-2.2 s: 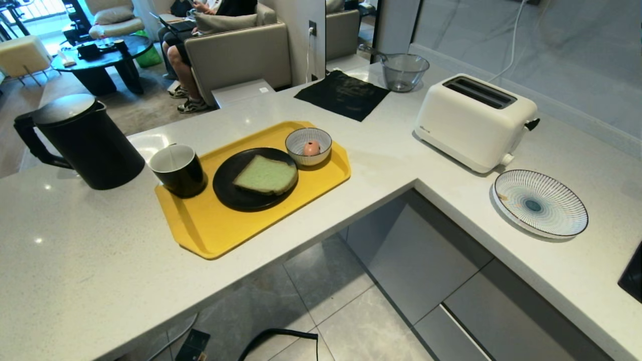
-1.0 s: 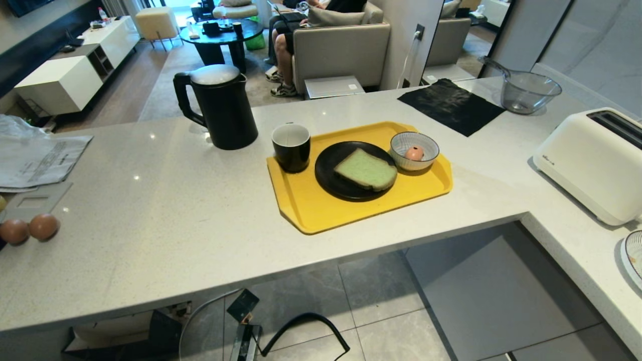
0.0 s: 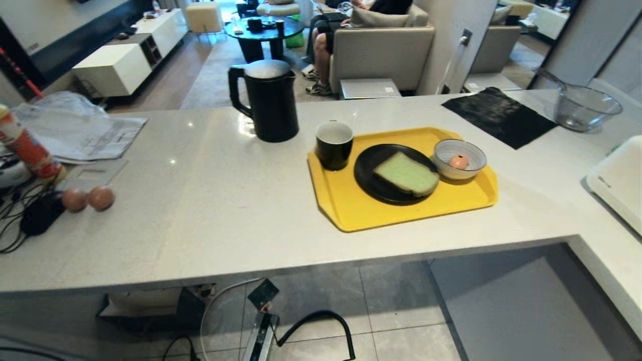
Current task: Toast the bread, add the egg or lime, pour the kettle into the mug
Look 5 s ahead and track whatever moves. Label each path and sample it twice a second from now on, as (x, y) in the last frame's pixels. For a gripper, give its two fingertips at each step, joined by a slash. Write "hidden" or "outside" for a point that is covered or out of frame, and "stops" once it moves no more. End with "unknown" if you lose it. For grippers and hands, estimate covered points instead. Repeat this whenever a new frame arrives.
black kettle: (268, 100) (292, 99) (316, 98) (339, 96) (339, 94) (339, 96) (341, 108) (344, 124) (344, 127) (344, 127) (325, 127)

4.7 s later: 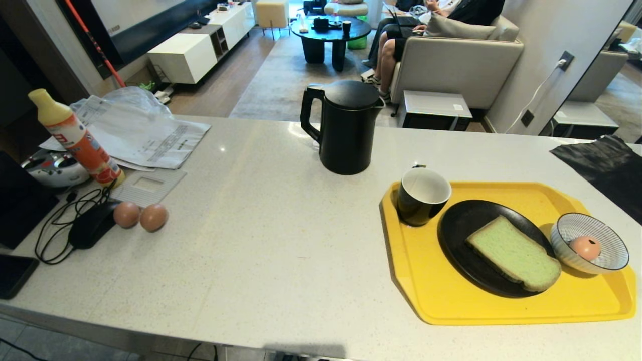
black kettle: (344, 127) (310, 127) (291, 129) stops
robot's left gripper: outside outside outside outside outside outside outside outside (13, 130)/(14, 131) (91, 113)/(91, 113) (150, 103)/(163, 112)

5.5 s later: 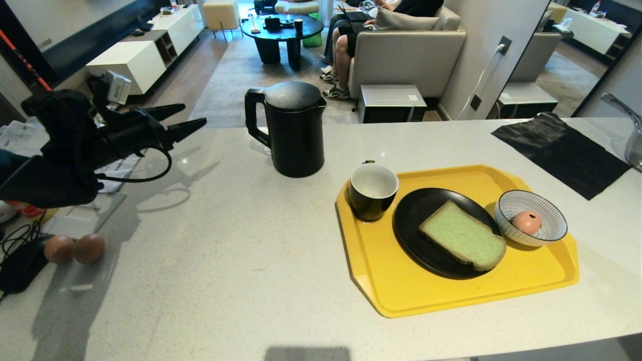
robot's left gripper: (183, 108)/(203, 121) (209, 100)/(233, 114) (224, 102)/(251, 115) (230, 109)/(257, 122) (217, 114)/(244, 126) (216, 112)/(243, 125) (235, 109)/(260, 124) (229, 111)/(254, 126) (223, 107)/(249, 121) (225, 104)/(253, 118) (230, 109)/(259, 120)

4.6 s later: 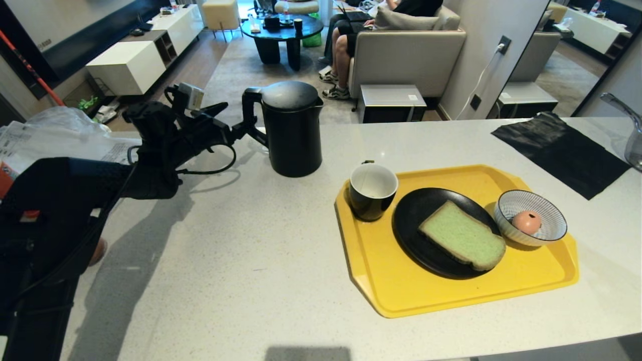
black kettle: (288, 128) (288, 128) (289, 128) (289, 128) (290, 128) (290, 128) (290, 128) (290, 128) (290, 131) (289, 137) (289, 143)
robot's left gripper: (226, 105)/(254, 118) (230, 109)/(259, 120) (233, 104)/(262, 119) (232, 101)/(262, 114) (226, 102)/(257, 115) (226, 101)/(257, 114) (226, 97)/(257, 111) (231, 110)/(261, 123) (219, 103)/(252, 118) (168, 45)/(214, 62) (148, 24)/(198, 42)

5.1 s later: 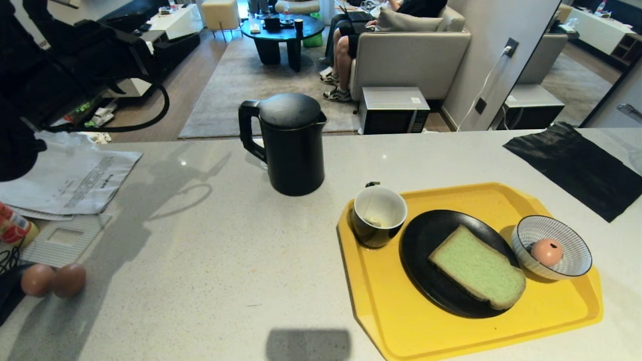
robot's left gripper: (148, 25)/(199, 42) (157, 64)/(204, 78) (190, 120)/(228, 132) (201, 121)/(237, 133) (213, 117)/(248, 128) (217, 133)/(253, 147) (219, 122)/(257, 135) (229, 116)/(265, 128) (245, 109)/(280, 121) stops

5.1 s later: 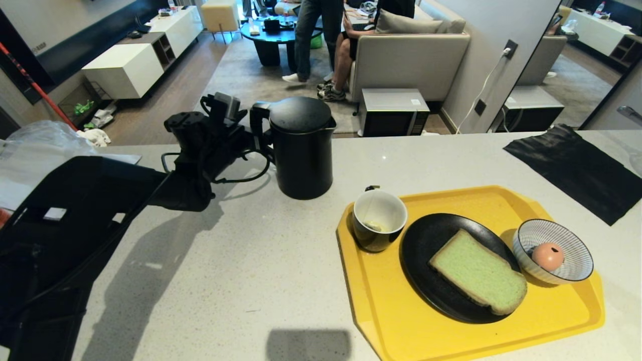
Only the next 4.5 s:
black kettle: (298, 147) (298, 147) (298, 147) (297, 147) (297, 144) (303, 125) (306, 101) (309, 90) (312, 78) (314, 72)
robot's left gripper: (248, 112)/(282, 124) (247, 111)/(282, 122) (249, 111)/(282, 121) (264, 114)/(272, 117) (267, 112)/(274, 115) (265, 89)/(273, 91) (270, 69)/(279, 70) (272, 28)/(283, 30) (273, 17)/(285, 20) (279, 37)/(289, 43)

